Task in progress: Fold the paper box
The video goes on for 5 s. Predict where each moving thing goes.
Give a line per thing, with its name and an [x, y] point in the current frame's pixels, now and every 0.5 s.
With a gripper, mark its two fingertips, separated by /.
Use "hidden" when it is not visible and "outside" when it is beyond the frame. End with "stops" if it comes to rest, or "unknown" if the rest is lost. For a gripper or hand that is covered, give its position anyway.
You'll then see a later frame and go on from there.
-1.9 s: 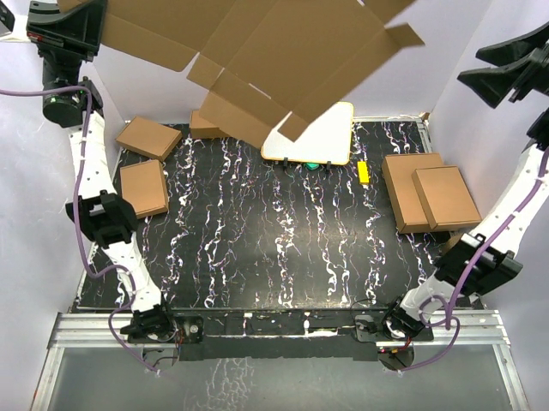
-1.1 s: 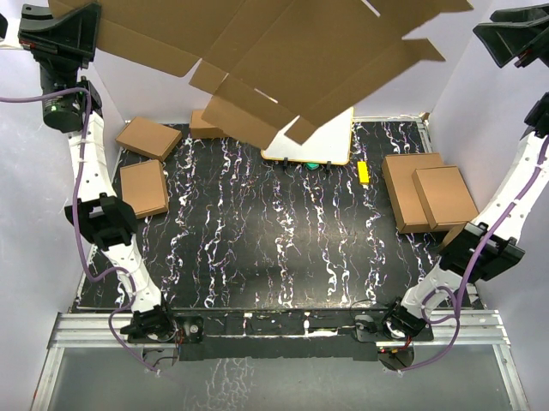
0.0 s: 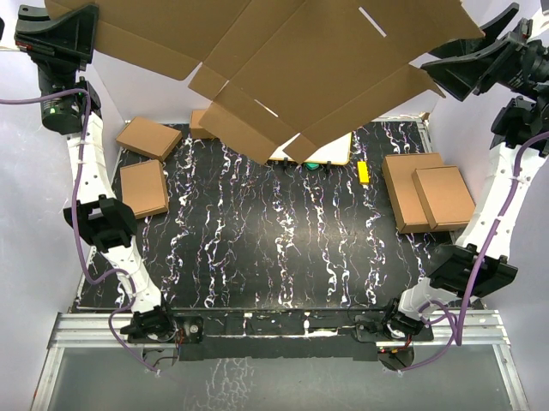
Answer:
unfolded brown cardboard box: [263, 34] [263, 38] [260, 34] [257, 31] [255, 31] [251, 28] [249, 28] [251, 33] [255, 52] [253, 84] [251, 116]
robot's left gripper: outside/[89, 0] outside outside outside outside outside outside [87, 1]/[87, 2] [122, 30]/[122, 31] [173, 126]/[173, 126] [173, 116]/[173, 116]
robot's right gripper: [422, 63]/[430, 45] [409, 72]/[414, 55] [421, 67]/[429, 51] [417, 70]/[425, 52] [404, 81]/[409, 62] [392, 83]/[394, 70] [388, 81]/[388, 79] [386, 85]/[388, 78] [416, 130]/[438, 111] [385, 163]/[404, 147] [359, 181]/[377, 166]

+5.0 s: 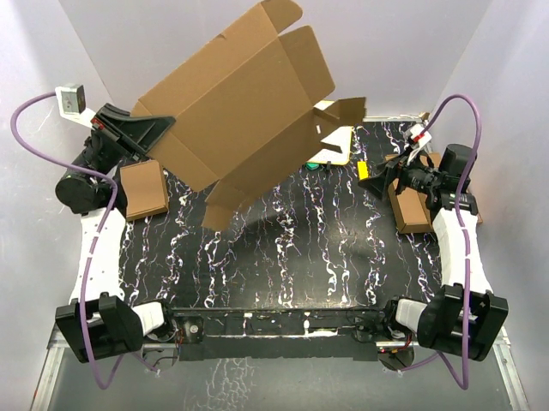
unfolded brown cardboard box: [250, 118] [261, 132] [263, 136] [264, 140] [273, 148] [278, 154] [282, 159] [285, 160] [293, 143] [292, 169] [278, 206]
robot's left gripper: [173, 114]/[173, 115] [192, 142]/[193, 142] [210, 144]/[210, 144] [204, 117]/[204, 117] [235, 141]/[235, 141] [238, 158]/[238, 157] [239, 164]/[240, 163] [242, 157]/[243, 157] [245, 125]/[245, 125] [233, 140]/[233, 139] [216, 169]/[216, 169]
robot's right gripper: [359, 180]/[377, 165] [357, 185]/[375, 170] [320, 205]/[328, 197] [303, 168]/[307, 167] [295, 174]/[299, 175] [297, 178]/[301, 180] [299, 169]/[300, 172] [297, 177]/[302, 174] [341, 191]/[350, 175] [357, 193]/[370, 177] [351, 191]/[364, 176]

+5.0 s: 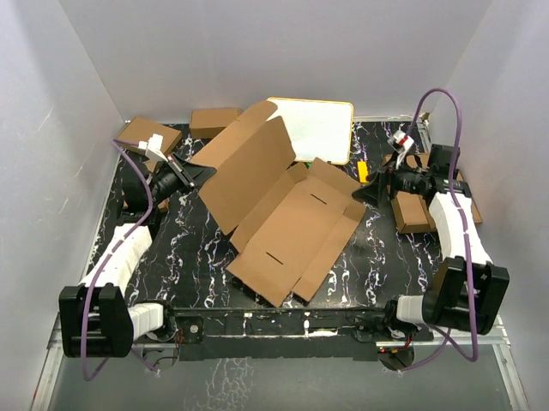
unfolded brown cardboard box: [278, 205] [281, 212] [288, 215] [287, 217] [286, 217] [283, 214] [282, 213] [281, 211] [283, 209] stops
robot's left gripper: [215, 169]/[215, 169] [222, 170]/[223, 170] [229, 171]/[229, 171] [229, 170]/[229, 171] [229, 169]/[229, 169] [226, 165]/[227, 166] [225, 165]/[226, 165] [225, 163]/[225, 164] [227, 159]/[228, 160] [228, 156]/[229, 157] [226, 160]/[228, 165]
robot's right gripper: [352, 192]/[365, 177] [332, 157]/[341, 138] [317, 148]/[324, 126] [321, 146]/[329, 125] [329, 146]/[339, 124] [340, 145]/[351, 120] [342, 168]/[342, 148] [346, 165]/[348, 142] [331, 157]/[338, 135] [325, 143]/[326, 142] [325, 143]/[325, 142]

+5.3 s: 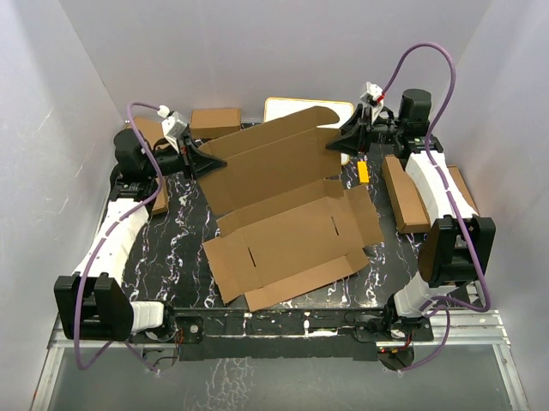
unfolded brown cardboard box: [286, 208] [279, 210] [273, 211] [269, 210] [271, 205] [271, 199] stops
robot's left gripper: [226, 161]/[226, 162] [216, 170]/[216, 170] [213, 171]/[214, 171] [215, 167]/[215, 168] [216, 166]/[217, 166] [217, 156]/[217, 157] [218, 153]/[218, 154] [217, 142]/[217, 143] [218, 156]/[218, 157] [224, 168]/[224, 169] [228, 171]/[228, 171]
robot's right gripper: [326, 144]/[327, 138] [368, 129]/[387, 115] [350, 165]/[368, 160] [334, 180]/[346, 172] [337, 193]/[349, 187] [335, 178]/[342, 172] [336, 179]/[337, 178] [337, 161]/[338, 160] [330, 168]/[330, 168] [329, 176]/[330, 175] [328, 179]/[329, 178]

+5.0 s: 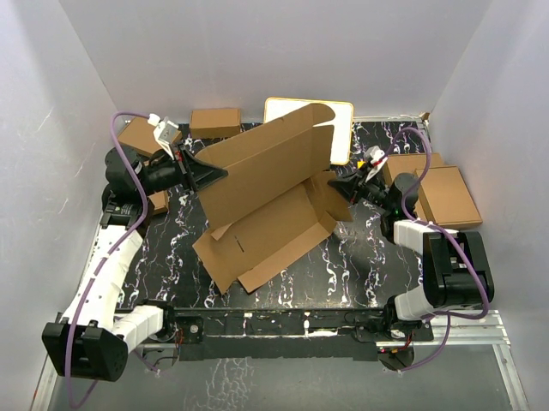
unfolded brown cardboard box: [270, 195] [270, 205] [272, 207] [273, 201] [269, 171] [274, 180] [277, 187] stops
robot's left gripper: [228, 171]/[228, 171] [226, 183]/[227, 184] [227, 188]/[227, 189] [228, 178]/[229, 179] [232, 151]/[232, 152] [235, 170]/[236, 171] [239, 177]/[239, 177] stops
robot's right gripper: [329, 180]/[329, 179] [329, 194]/[330, 193] [333, 200]/[334, 198] [335, 203]/[335, 202] [328, 169]/[329, 168] [333, 189]/[334, 187] [331, 203]/[335, 198] [340, 202]/[352, 185] [369, 184]/[379, 164] [364, 163]/[376, 150] [343, 189]/[345, 175]

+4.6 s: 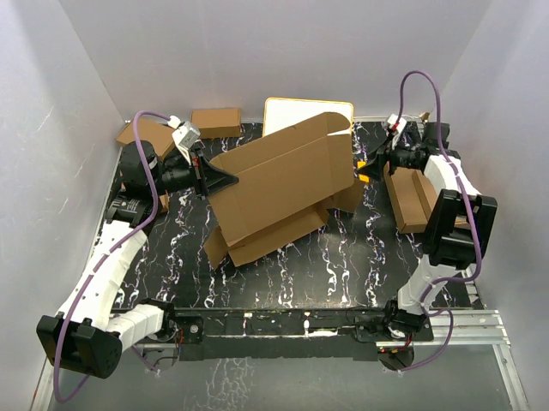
unfolded brown cardboard box: [280, 189] [280, 189] [279, 188] [277, 186] [275, 186] [274, 186] [275, 190] [282, 197] [287, 215] [287, 217] [288, 227]
robot's left gripper: [239, 178]/[239, 178] [239, 177]/[239, 178] [239, 177]/[239, 177] [239, 175]/[239, 176] [239, 175]/[239, 175] [239, 175]/[239, 175] [238, 171]/[239, 172] [226, 169]/[233, 172] [228, 190]/[232, 190] [231, 193]/[232, 193] [233, 197]/[233, 197]
robot's right gripper: [357, 170]/[366, 156] [344, 196]/[344, 181] [341, 209]/[342, 190] [326, 207]/[330, 191] [321, 199]/[324, 189] [318, 198]/[322, 187] [319, 191]/[320, 189] [330, 183]/[331, 182] [339, 201]/[340, 200] [336, 202]/[338, 200] [338, 215]/[342, 211]

